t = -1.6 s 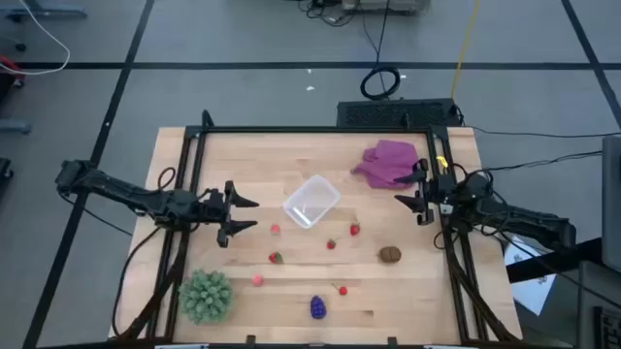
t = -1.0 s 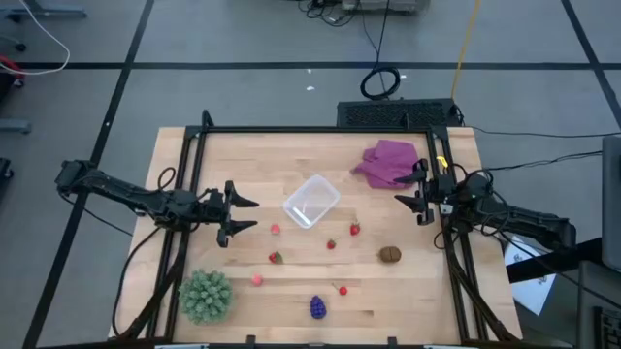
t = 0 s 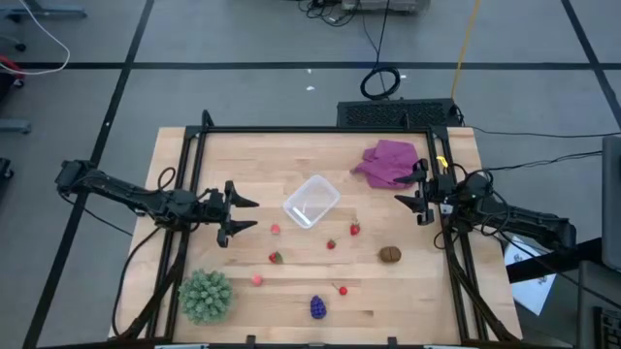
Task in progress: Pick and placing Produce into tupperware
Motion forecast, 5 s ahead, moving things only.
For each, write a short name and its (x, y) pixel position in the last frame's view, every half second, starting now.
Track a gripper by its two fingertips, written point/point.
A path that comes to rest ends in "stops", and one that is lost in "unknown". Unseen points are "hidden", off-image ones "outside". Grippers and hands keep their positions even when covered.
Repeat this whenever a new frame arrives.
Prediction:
robot's left gripper: (260, 207)/(258, 224) (260, 207)/(258, 224) (260, 205)/(258, 222) (260, 204)/(258, 221) (254, 188)/(254, 206) (237, 168)/(236, 189) (243, 175)/(246, 193) stops
robot's right gripper: (391, 198)/(390, 183) (392, 198)/(390, 183) (396, 194)/(393, 181) (399, 193)/(396, 180) (450, 183)/(445, 165) (437, 148)/(429, 128) (385, 191)/(384, 177) (382, 209)/(382, 196) (385, 212)/(389, 201) (384, 220)/(391, 204) (395, 243)/(399, 223)

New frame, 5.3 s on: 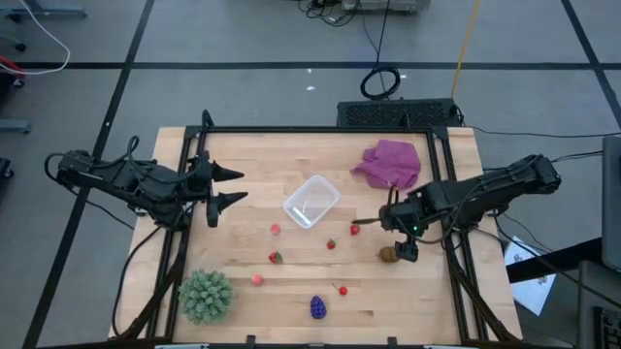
brown walnut: (390, 254) (390, 254) (390, 254) (390, 254) (390, 254) (390, 254) hidden hidden (371, 245) (340, 214) (319, 181)
robot's left gripper: (246, 175)/(250, 193) (247, 175)/(250, 193) (247, 175)/(250, 193) (247, 175)/(250, 193) (247, 176)/(250, 194) (247, 176)/(250, 194) (247, 176)/(250, 194) (247, 176)/(250, 194) (247, 176)/(250, 194) (247, 175)/(250, 194) (239, 155)/(247, 173)
robot's right gripper: (399, 253)/(403, 233) (390, 259)/(392, 240) (388, 263)/(389, 243) (390, 263)/(391, 244) (388, 264)/(390, 244) (388, 261)/(391, 244) (387, 260)/(389, 246) (386, 260)/(388, 247) (373, 259)/(374, 245) (333, 221)/(333, 206) (315, 186)/(317, 171)

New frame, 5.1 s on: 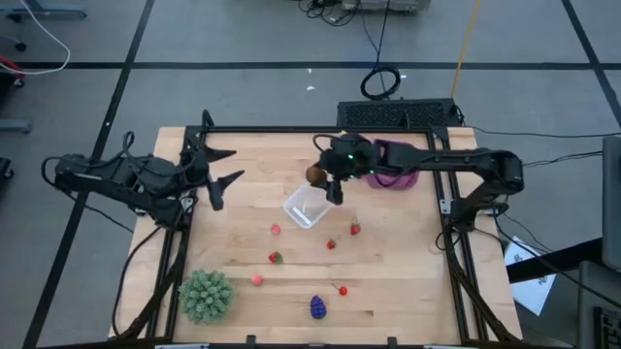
brown walnut: (316, 174) (312, 184) (313, 194) stops
robot's left gripper: (238, 151)/(246, 169) (231, 150)/(239, 167) (230, 150)/(239, 167) (230, 151)/(238, 168) (230, 151)/(238, 168) (230, 151)/(238, 168) (230, 151)/(238, 168) (235, 158)/(242, 175) (265, 207)/(271, 222) (275, 223)/(282, 236) (271, 219)/(278, 232)
robot's right gripper: (310, 183)/(312, 168) (310, 194)/(312, 180) (310, 202)/(311, 188) (312, 205)/(313, 192) (314, 204)/(316, 191) (314, 204)/(315, 191) (312, 205)/(314, 189) (316, 211)/(317, 193) (333, 210)/(333, 190) (339, 205)/(339, 185) (340, 205)/(339, 185)

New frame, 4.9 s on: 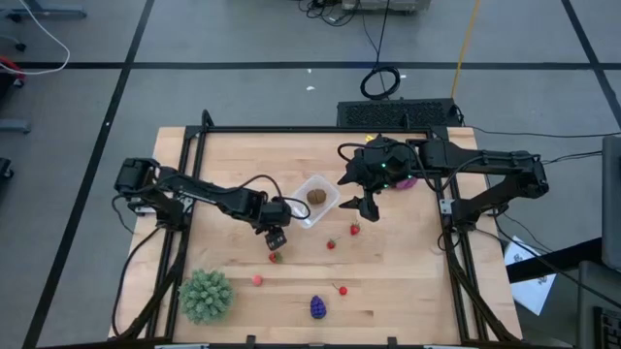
robot's left gripper: (272, 220)/(279, 233) (273, 223)/(280, 235) (272, 225)/(278, 236) (275, 227)/(277, 232) (278, 227)/(280, 232) (287, 207)/(289, 212) (298, 191)/(300, 196) (303, 200)/(305, 205) (301, 202)/(302, 207) (296, 203)/(299, 212) (301, 199)/(305, 210)
robot's right gripper: (340, 205)/(339, 185) (339, 205)/(339, 184) (339, 205)/(338, 184) (335, 203)/(334, 182) (334, 202)/(333, 181) (339, 181)/(340, 160) (353, 149)/(357, 128) (353, 141)/(358, 121) (355, 136)/(361, 116) stops

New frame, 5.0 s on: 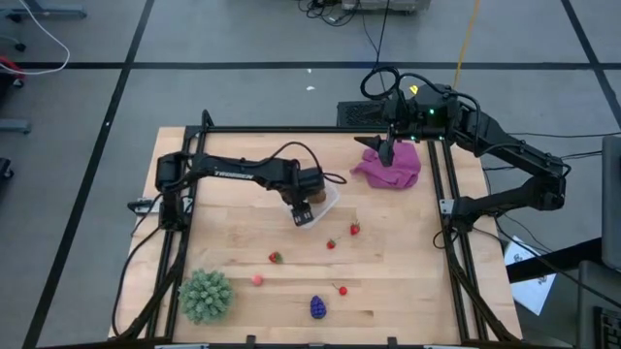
robot's left gripper: (301, 199)/(305, 210) (283, 216)/(289, 230) (279, 244)/(286, 258) (272, 247)/(279, 261) (270, 254)/(276, 267) (269, 253)/(276, 266) (268, 254)/(275, 266) (266, 267)/(275, 278) stops

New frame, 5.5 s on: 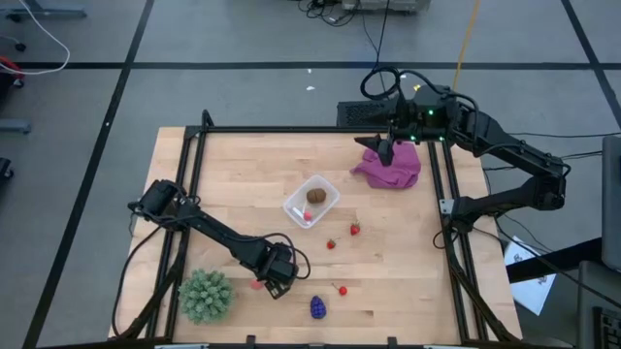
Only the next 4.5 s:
robot's left gripper: (268, 268)/(276, 280) (268, 267)/(276, 279) (271, 265)/(278, 277) (270, 266)/(276, 278) (271, 268)/(276, 276) (272, 254)/(277, 262) (289, 206)/(293, 214) (296, 197)/(300, 205) (300, 198)/(304, 206) (301, 198)/(305, 206)
robot's right gripper: (355, 138)/(362, 120) (355, 137)/(361, 119) (355, 137)/(361, 119) (355, 137)/(361, 119) (355, 137)/(361, 119) (354, 136)/(361, 118) (353, 133)/(360, 114) (363, 116)/(370, 96) stops

